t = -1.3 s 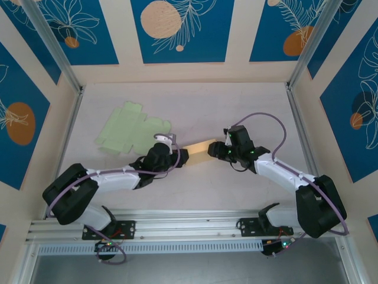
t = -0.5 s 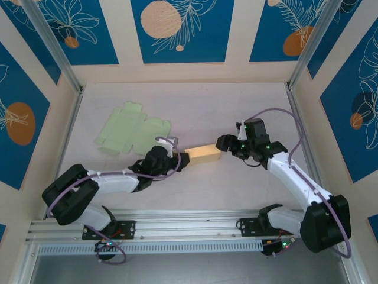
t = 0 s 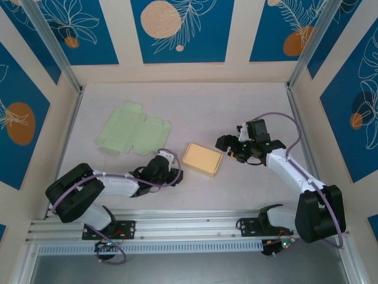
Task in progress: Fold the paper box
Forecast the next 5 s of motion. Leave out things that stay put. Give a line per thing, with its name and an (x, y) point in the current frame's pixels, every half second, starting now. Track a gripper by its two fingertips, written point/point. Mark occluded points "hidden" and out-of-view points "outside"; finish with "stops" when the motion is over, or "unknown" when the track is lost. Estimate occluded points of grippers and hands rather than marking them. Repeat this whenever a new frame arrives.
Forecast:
tan cardboard box: (202, 159) (205, 153) (208, 147) (213, 140) (224, 132) (227, 132) stops
robot's left gripper: (177, 172)/(182, 173) (176, 162)/(184, 165) (183, 159)/(190, 160) (198, 142)/(203, 142) (207, 136)/(213, 135) (201, 135)/(214, 134) (123, 114)/(141, 109) (100, 141)/(117, 132) (99, 165)/(112, 152) (105, 166)/(112, 157) (109, 143)/(111, 141)
robot's right gripper: (216, 146)/(228, 153) (216, 156)/(227, 162) (211, 163)/(220, 168) (223, 137)/(230, 141) (232, 130)/(239, 134) (235, 127)/(247, 132) (209, 128)/(223, 131) (168, 144)/(179, 146) (165, 146)/(175, 149) (164, 147)/(174, 149) (169, 140)/(180, 142)

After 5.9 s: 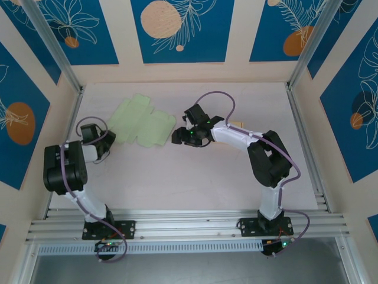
light green paper box: (140, 122) (148, 120) (164, 139) (170, 144) (171, 140) (171, 135) (169, 138) (170, 146) (175, 151) stops
robot's left gripper: (112, 139)/(114, 135) (117, 117)/(117, 117) (137, 122)/(137, 122) (142, 126)/(143, 126) (143, 123)/(144, 125) (129, 108)/(144, 126) (159, 96)/(163, 118) (166, 113)/(166, 127) (167, 119)/(167, 119) (173, 131)/(173, 131) (173, 131)/(173, 131)
robot's right gripper: (174, 141)/(185, 143) (178, 135)/(192, 135) (193, 126)/(209, 125) (197, 135)/(209, 132) (200, 132)/(201, 131) (196, 131)/(196, 130) (190, 135)/(191, 134) (189, 136)/(190, 135) (192, 135)/(192, 134) (196, 130)/(204, 125) (198, 117)/(208, 119)

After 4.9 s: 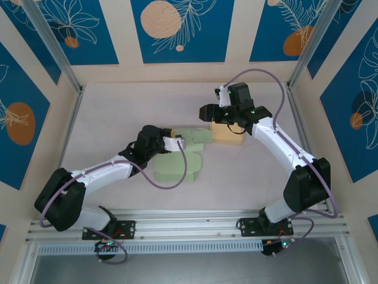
robot's right gripper: (200, 114)/(210, 114) (189, 126)/(199, 129) (186, 129)/(195, 132) (183, 134)/(193, 137) (185, 131)/(189, 133) (191, 131)/(198, 134) (201, 151)/(208, 153) (196, 143)/(204, 145) (194, 140)/(199, 141) (187, 141)/(191, 141) (191, 139)/(197, 140)

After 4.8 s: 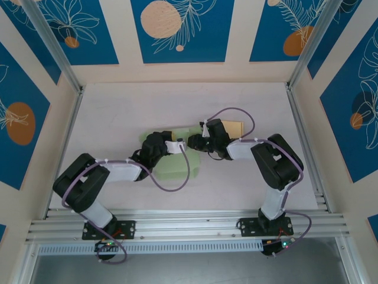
robot's right gripper: (188, 142)/(192, 143) (203, 135)/(209, 136) (212, 125)/(215, 126) (199, 128)/(202, 128) (197, 136)/(200, 136) (193, 139)/(197, 139) (191, 143)/(195, 142) (189, 142)/(194, 140) (185, 146)/(192, 143) (186, 144)/(193, 142) (188, 140)/(189, 140)

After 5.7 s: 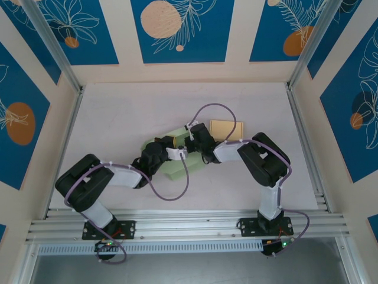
robot's left gripper: (174, 137)/(174, 137) (159, 119)/(175, 136) (126, 135)/(148, 136) (133, 140)/(154, 141) (139, 141)/(159, 141) (140, 139)/(159, 136) (132, 156)/(148, 149) (151, 164)/(166, 158) (155, 156)/(172, 150) (153, 155)/(169, 148) (152, 156)/(168, 148)
robot's right gripper: (189, 138)/(190, 137) (194, 137)/(195, 137) (197, 139)/(198, 138) (197, 142)/(198, 141) (195, 143)/(196, 142) stops

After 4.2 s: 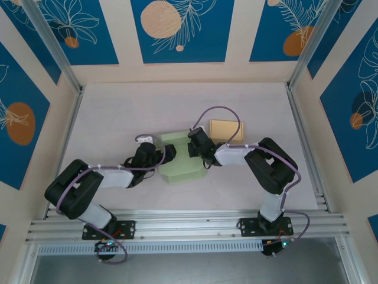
robot's left gripper: (157, 153)/(173, 148) (150, 159)/(166, 150) (154, 154)/(170, 147) (165, 148)/(180, 144) (166, 148)/(181, 146) (138, 143)/(154, 143) (122, 141)/(133, 136) (138, 138)/(144, 135) (149, 148)/(154, 147) (152, 151)/(158, 150) (156, 151)/(164, 152)

